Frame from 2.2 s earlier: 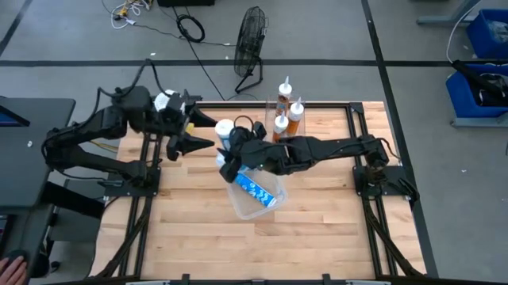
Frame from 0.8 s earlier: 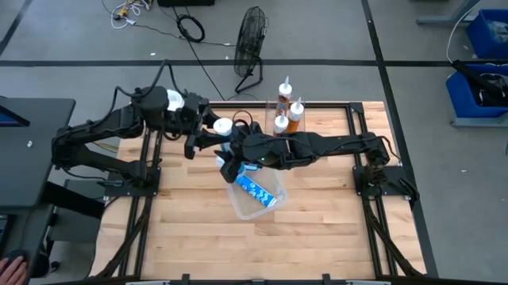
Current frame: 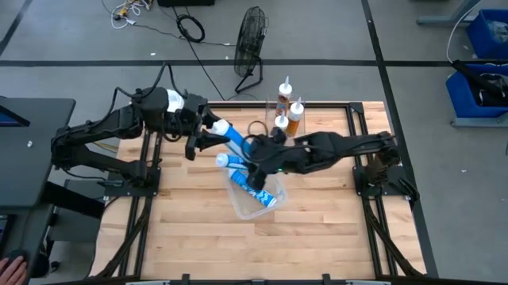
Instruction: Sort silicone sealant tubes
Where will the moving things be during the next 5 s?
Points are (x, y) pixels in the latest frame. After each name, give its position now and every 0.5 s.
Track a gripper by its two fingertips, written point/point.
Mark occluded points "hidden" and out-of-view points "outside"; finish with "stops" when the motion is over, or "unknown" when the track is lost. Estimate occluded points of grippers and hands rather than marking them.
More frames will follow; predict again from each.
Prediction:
blue sealant tube with white cap: (236, 142) (240, 140) (240, 141) (240, 140) (244, 147) (248, 157) (253, 167) (259, 168) stops
robot's left gripper: (232, 124)/(230, 135) (238, 122)/(236, 133) (238, 120)/(237, 131) (237, 118)/(236, 130) (241, 122)/(242, 134) (254, 137)/(255, 148) (258, 153)/(258, 165) (263, 156)/(263, 169) (265, 161)/(265, 173) (264, 157)/(265, 174) (252, 140)/(254, 158)
robot's right gripper: (242, 165)/(249, 151) (244, 162)/(252, 148) (227, 154)/(235, 142) (231, 162)/(245, 142) (267, 151)/(280, 133) (281, 134)/(296, 116) (283, 135)/(298, 116) (283, 134)/(298, 117) (283, 132)/(299, 115) (283, 133)/(299, 115) (272, 142)/(287, 124)

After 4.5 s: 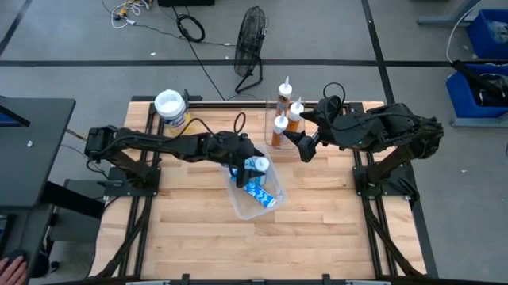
robot's left gripper: (264, 157)/(265, 174) (252, 140)/(254, 158) (228, 149)/(225, 169) (238, 176)/(231, 192) (243, 178)/(235, 193) (223, 155)/(224, 170) (214, 154)/(217, 168) (216, 149)/(220, 163) (219, 149)/(224, 168) (221, 150)/(225, 168) (223, 153)/(226, 171)
robot's right gripper: (283, 133)/(299, 115) (272, 142)/(287, 124) (263, 161)/(276, 141) (275, 173)/(290, 154) (280, 180)/(294, 161) (278, 186)/(292, 167) (278, 185)/(292, 167) stops

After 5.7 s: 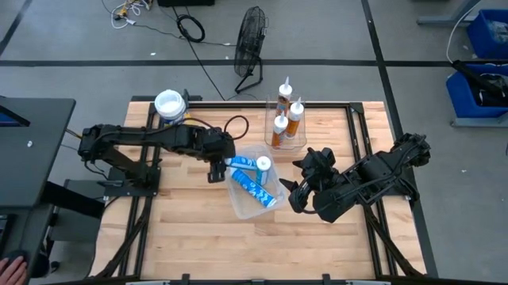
blue sealant tube with white cap: (241, 163) (243, 166) (245, 165) (246, 162) (248, 158) (252, 155) (252, 158) hidden hidden (237, 190) (239, 191)
robot's left gripper: (227, 154)/(228, 166) (231, 151)/(230, 164) (233, 152)/(230, 164) (242, 153)/(237, 165) (246, 149)/(240, 161) (252, 146)/(247, 158) (249, 152)/(243, 164) (246, 147)/(241, 159) (234, 159)/(229, 171) (233, 177)/(226, 189) (236, 182)/(229, 194)

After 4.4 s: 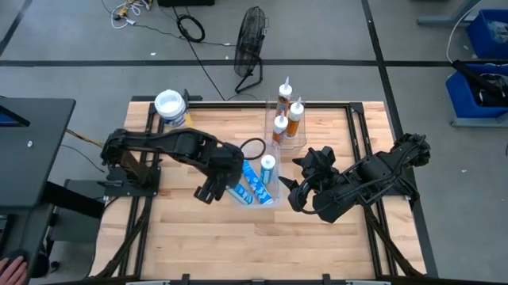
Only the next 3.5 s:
robot's left gripper: (231, 176)/(225, 188) (236, 181)/(229, 193) (238, 180)/(230, 193) (238, 180)/(232, 195) (242, 165)/(239, 181) (231, 133)/(232, 143) (185, 108)/(188, 114) (179, 111)/(179, 111)
robot's right gripper: (279, 177)/(292, 161) (278, 178)/(291, 162) (279, 178)/(291, 162) (277, 182)/(290, 165) (273, 184)/(285, 167) (265, 180)/(276, 164) (257, 152)/(267, 141) (266, 137)/(266, 137)

